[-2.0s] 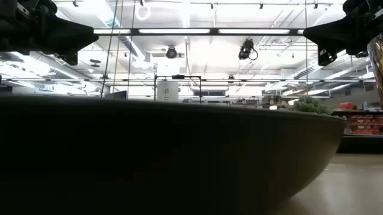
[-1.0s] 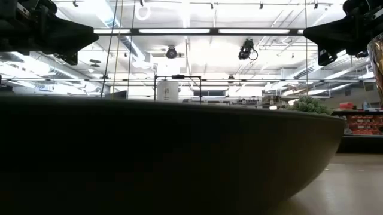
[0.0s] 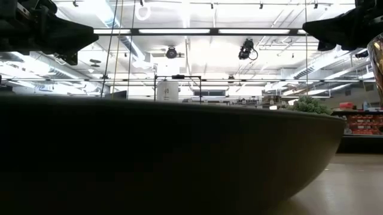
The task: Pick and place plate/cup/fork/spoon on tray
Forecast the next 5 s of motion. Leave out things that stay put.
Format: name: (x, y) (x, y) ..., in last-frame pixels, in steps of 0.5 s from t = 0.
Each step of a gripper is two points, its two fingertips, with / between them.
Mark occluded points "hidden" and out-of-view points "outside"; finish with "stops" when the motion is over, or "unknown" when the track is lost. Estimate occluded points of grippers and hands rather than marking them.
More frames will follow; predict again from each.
gold textured cup: (378, 70) (378, 70) (378, 70) (378, 70) (378, 70) (378, 73) (377, 79) (376, 86) (375, 86) (341, 63) (303, 76)
right gripper: (302, 28)/(304, 24) (299, 29)/(301, 26) (295, 31)/(298, 27) (291, 32)/(294, 28) (316, 42)/(332, 30) (336, 50)/(358, 34) (350, 55)/(366, 44) (364, 60)/(375, 54) (371, 58)/(379, 55) (334, 45)/(339, 42) (304, 60)/(307, 57)

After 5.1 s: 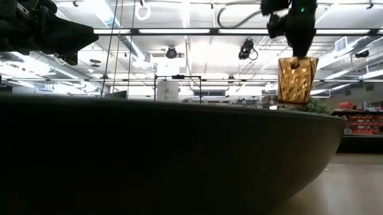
gold textured cup: (296, 81) (303, 103) (306, 117) (306, 118) (306, 118) (306, 118) (306, 118) (306, 118) (306, 118) (306, 118) hidden
dark round plate: (162, 156) (162, 156) (162, 156) (162, 156) (162, 156) (162, 156) (162, 156) (162, 156) (162, 156) (162, 153) (168, 107)
right gripper: (299, 64)/(302, 62) (305, 91)/(308, 88) (310, 108)/(312, 105) (307, 102)/(310, 100) (284, 90)/(288, 88) (241, 82)/(244, 80) (226, 102)/(229, 100) (231, 128)/(235, 119) (245, 138)/(249, 130) (244, 142)/(248, 138) (245, 128)/(249, 124)

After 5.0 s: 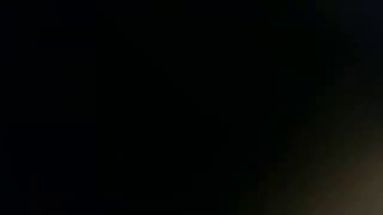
dark round plate: (168, 107) (211, 112) (255, 117) (292, 121) (303, 121) (312, 124) (312, 130) stops
right gripper: (245, 128)/(249, 124) (249, 121)/(252, 118) (253, 114)/(255, 111) (257, 109)/(259, 106) (262, 112)/(264, 110) (265, 114)/(268, 112) (250, 111)/(255, 110) (221, 106)/(224, 105) (237, 122)/(242, 122) (242, 126)/(246, 125) (238, 119)/(242, 119)

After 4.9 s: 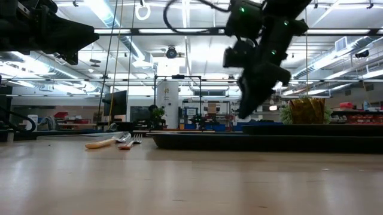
left gripper: (99, 36)/(94, 29) (99, 36)/(94, 29) (99, 36)/(94, 29) (99, 36)/(94, 29) (99, 33)/(94, 25) (99, 28)/(94, 20) (101, 39)/(96, 30) (102, 68)/(99, 58) (108, 93)/(109, 83) (119, 111)/(124, 100) (124, 128)/(129, 125)
right gripper: (239, 118)/(243, 118) (234, 124)/(239, 124) (225, 119)/(230, 120) (213, 108)/(216, 108) (204, 85)/(205, 82) (195, 60)/(194, 52) (211, 63)/(210, 58) (221, 72)/(219, 68) (219, 74)/(216, 70) (214, 72)/(212, 68) (212, 72)/(210, 67)

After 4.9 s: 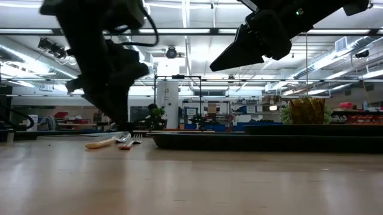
red-handled fork: (130, 143) (130, 143) (130, 143) (127, 143) (121, 143) (128, 131) (155, 116) (188, 116) (207, 115) (217, 108) (231, 112)
yellow-handled spoon: (109, 141) (109, 141) (109, 141) (109, 141) (104, 141) (100, 141) stops
left gripper: (122, 126)/(127, 122) (130, 134)/(137, 134) (126, 140)/(138, 142) (130, 144)/(138, 144) (129, 144)/(133, 144) (135, 130)/(139, 129) (162, 114)/(166, 113) (192, 115)/(196, 113) (209, 112)/(213, 111) (219, 103)/(222, 101) (233, 104)/(237, 102)
right gripper: (212, 72)/(210, 67) (212, 72)/(210, 67) (211, 69)/(208, 64) (210, 67)/(207, 62) (210, 66)/(207, 62) (209, 64)/(206, 60) (220, 58)/(218, 54) (243, 52)/(244, 45) (256, 47)/(258, 37) (261, 42)/(263, 32) (264, 40)/(267, 29)

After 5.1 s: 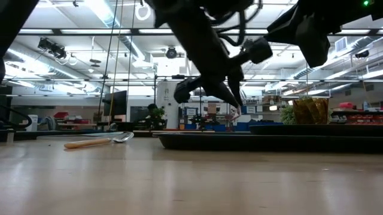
dark round plate: (319, 131) (319, 131) (319, 131) (319, 131) (320, 131) (323, 131) (325, 131) stops
red-handled fork: (236, 116) (226, 131) (223, 138) (224, 139) (224, 139) (226, 139) (230, 139) (234, 139) stops
left gripper: (238, 107)/(242, 106) (223, 130)/(227, 129) (220, 139)/(224, 137) (224, 135)/(229, 134) (218, 142)/(232, 140) (223, 142)/(229, 140) (227, 140)/(232, 139) (232, 138)/(237, 137) (231, 138)/(238, 137) (212, 124)/(220, 122) (154, 108)/(159, 107)
right gripper: (264, 40)/(267, 29) (266, 39)/(268, 29) (270, 33)/(273, 24) (270, 34)/(272, 24) (269, 37)/(271, 27) (270, 37)/(272, 27) (272, 35)/(274, 25) (273, 35)/(274, 25) (272, 42)/(271, 32) (273, 45)/(271, 34) (274, 46)/(271, 35)

